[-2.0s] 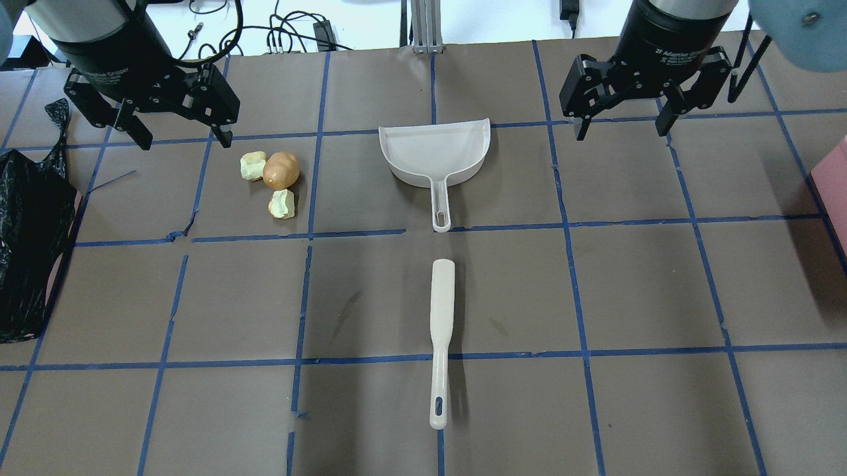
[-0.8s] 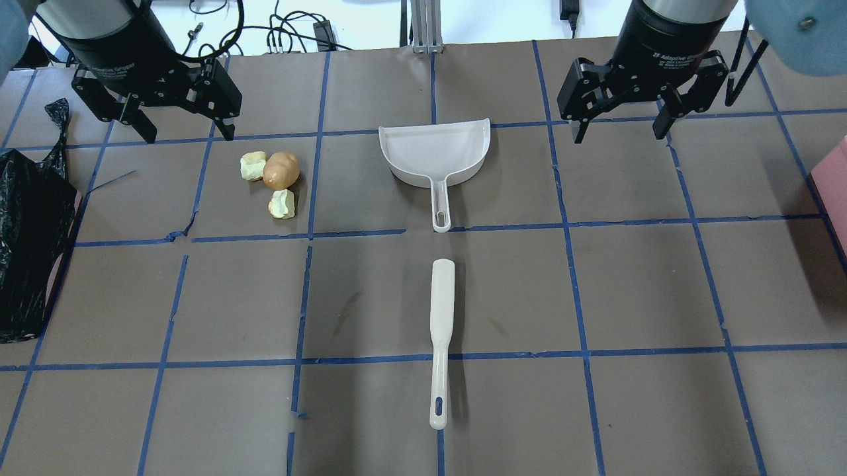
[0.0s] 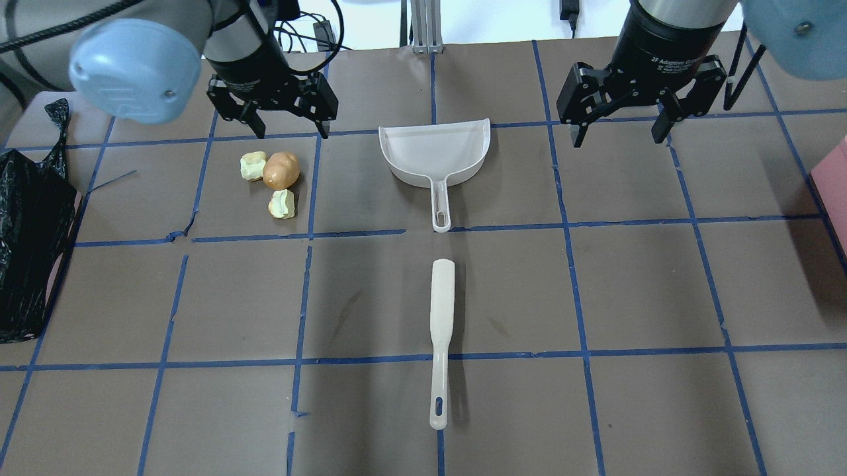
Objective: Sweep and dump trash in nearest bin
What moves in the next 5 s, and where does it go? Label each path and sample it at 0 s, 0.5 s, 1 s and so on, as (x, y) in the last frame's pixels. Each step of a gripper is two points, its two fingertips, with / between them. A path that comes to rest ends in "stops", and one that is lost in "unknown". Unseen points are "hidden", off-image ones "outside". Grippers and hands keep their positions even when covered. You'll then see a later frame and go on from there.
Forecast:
white dustpan: (435, 159) (435, 159) (435, 159) (435, 159) (435, 159) (435, 159) (437, 158) (434, 145) (405, 121) (376, 97) (326, 90)
robot's left gripper: (269, 135)/(327, 134) (347, 146)/(400, 146) (403, 171)/(453, 173) (426, 197)/(474, 198) (430, 210)/(475, 212) (426, 217)/(469, 218) (431, 219)/(464, 219) (434, 209)/(450, 209) (405, 182)/(422, 180) (362, 149)/(379, 147) (285, 143)/(302, 144)
robot's right gripper: (577, 141)/(652, 138) (578, 142)/(653, 138) (578, 143)/(652, 139) (578, 145)/(652, 139) (578, 148)/(650, 137) (578, 147)/(649, 136) (578, 146)/(649, 136) (578, 146)/(649, 136) (572, 148)/(642, 139) (529, 179)/(594, 173) (479, 227)/(542, 224)

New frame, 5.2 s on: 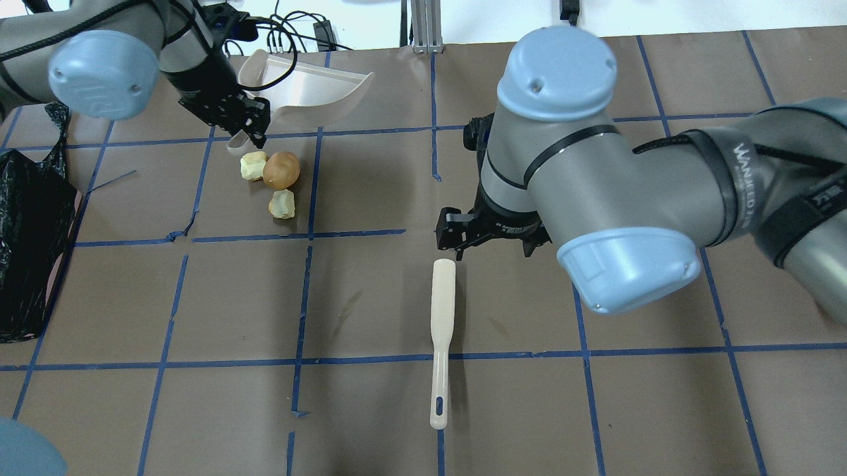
white dustpan: (302, 90) (259, 109) (224, 126) (195, 151) (173, 166) (166, 172) (173, 174) (180, 177) (186, 177) stops
white hand brush: (441, 340) (441, 340) (441, 340) (441, 340) (441, 340) (441, 339) (442, 338) (443, 337) (442, 311) (429, 275) (399, 236)
robot's left gripper: (249, 144)/(266, 147) (184, 151)/(197, 159) (123, 162)/(130, 173) (99, 172)/(100, 185) (72, 167)/(70, 181) (81, 171)/(78, 185) (92, 173)/(88, 187) (97, 170)/(93, 184) (107, 168)/(103, 181) stops
robot's right gripper: (463, 250)/(526, 247) (443, 308)/(504, 307) (431, 356)/(489, 357) (421, 372)/(476, 374) (418, 375)/(472, 378) (419, 380)/(468, 383) (429, 380)/(455, 381) (435, 378)/(450, 379) (436, 351)/(452, 352) (426, 311)/(441, 314) (378, 268)/(391, 275)

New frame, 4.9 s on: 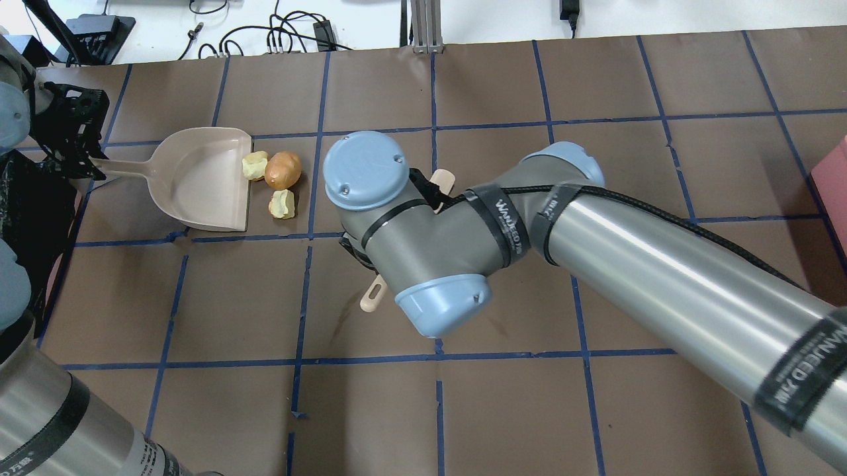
white hand brush: (409, 238) (343, 224) (321, 222) (306, 222) (295, 222) (279, 208) (263, 189) (256, 180) (249, 171) (251, 169) (272, 202)
robot's right gripper: (387, 272)/(401, 279) (320, 251)/(331, 259) (286, 251)/(296, 260) (269, 240)/(280, 247) (267, 247)/(278, 252) (259, 241)/(272, 244) (251, 231)/(265, 230) (239, 219)/(253, 215) (227, 213)/(241, 209) (232, 208)/(248, 207) (254, 241)/(268, 245)

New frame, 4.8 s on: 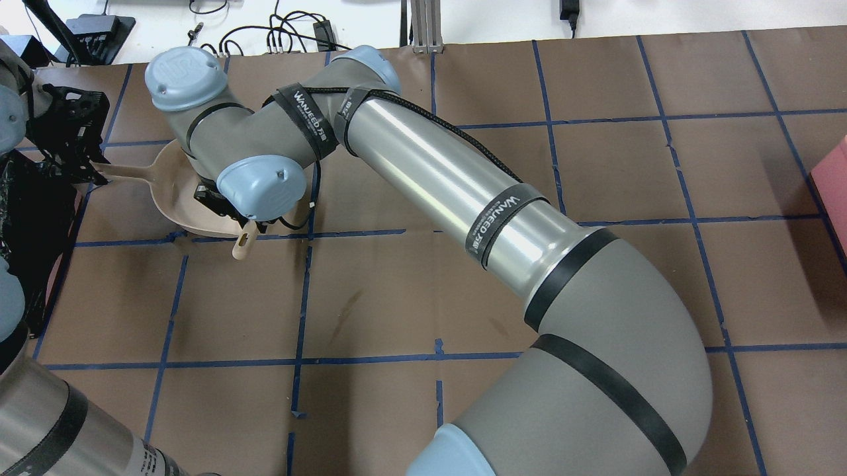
white dustpan: (196, 182) (196, 182) (196, 182) (196, 182) (196, 182) (198, 182) (202, 182) (204, 182) (206, 181) (202, 175) (184, 166)
white hand brush: (270, 184) (270, 220) (242, 218) (228, 205) (217, 199) (217, 205) (232, 210) (253, 199) (294, 178) (358, 196) (406, 228)
round brown bun: hidden hidden (231, 157) (228, 152) (226, 147) (226, 150) (233, 153) (234, 153) hidden hidden (208, 138)
pale bread chunk: hidden hidden hidden hidden hidden hidden hidden hidden (203, 154) (196, 148) (175, 139)
pale bread chunk: hidden hidden hidden hidden hidden hidden hidden hidden (242, 194) (237, 188) (220, 178)
robot's right gripper: (249, 225)/(264, 227) (244, 251)/(257, 257) (223, 255)/(236, 258) (211, 242)/(226, 242) (205, 237)/(220, 237) (208, 246)/(222, 247) (227, 255)/(242, 255) (243, 249)/(258, 247) (288, 228)/(303, 226) (359, 231)/(373, 229) (401, 274)/(416, 274)

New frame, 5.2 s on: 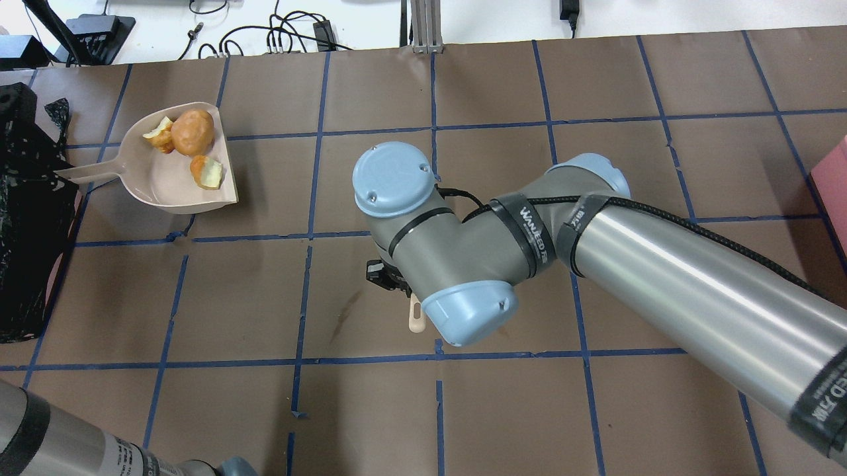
white dustpan: (169, 160) (91, 147) (29, 167) (5, 189) hidden hidden hidden hidden hidden hidden hidden
white hand brush: (417, 249) (431, 268) (437, 279) stops
round brown bun: (192, 131) (110, 118) hidden hidden hidden hidden hidden hidden hidden hidden hidden
pale bread chunk: (159, 135) (73, 124) hidden hidden hidden hidden hidden hidden hidden hidden hidden
pale bread chunk: (206, 172) (132, 160) (46, 177) (0, 194) hidden hidden hidden hidden hidden hidden hidden
robot's left gripper: (85, 181)/(84, 194) outside/(1, 199) outside outside outside outside outside outside outside outside outside
robot's right gripper: (411, 289)/(426, 289) (425, 309)/(439, 307) (430, 314)/(445, 313) (433, 320)/(447, 319) (425, 322)/(455, 320) (420, 312)/(467, 310) (432, 260)/(481, 260) (473, 200)/(527, 199) (537, 155)/(602, 151) (586, 137)/(657, 130) (593, 143)/(666, 133)

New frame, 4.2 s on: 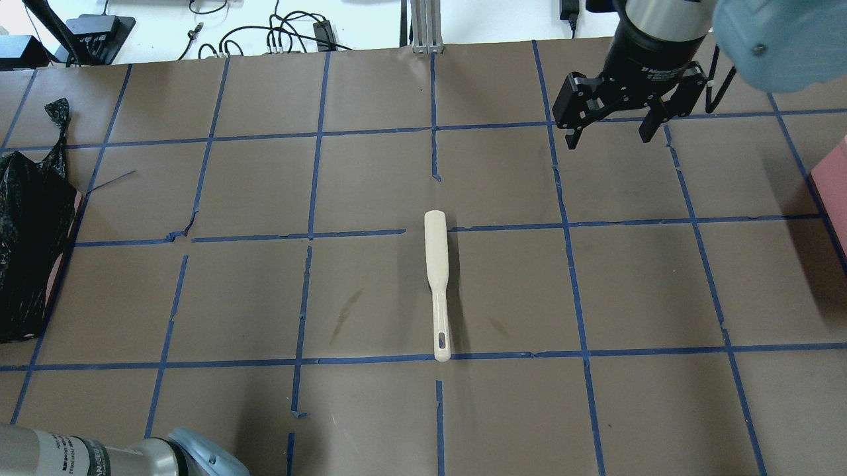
white dustpan: hidden hidden hidden (20, 138) (110, 100) (218, 98) (299, 99) (360, 103) (404, 116) (425, 124) (435, 132)
robot's left gripper: outside outside outside outside outside (124, 126)/(133, 139) (225, 130)/(238, 140) (311, 141)/(327, 147) (376, 157)/(394, 160) (409, 173)/(426, 175) (420, 179)/(437, 180)
robot's right gripper: (571, 143)/(639, 138) (591, 140)/(663, 131) stops

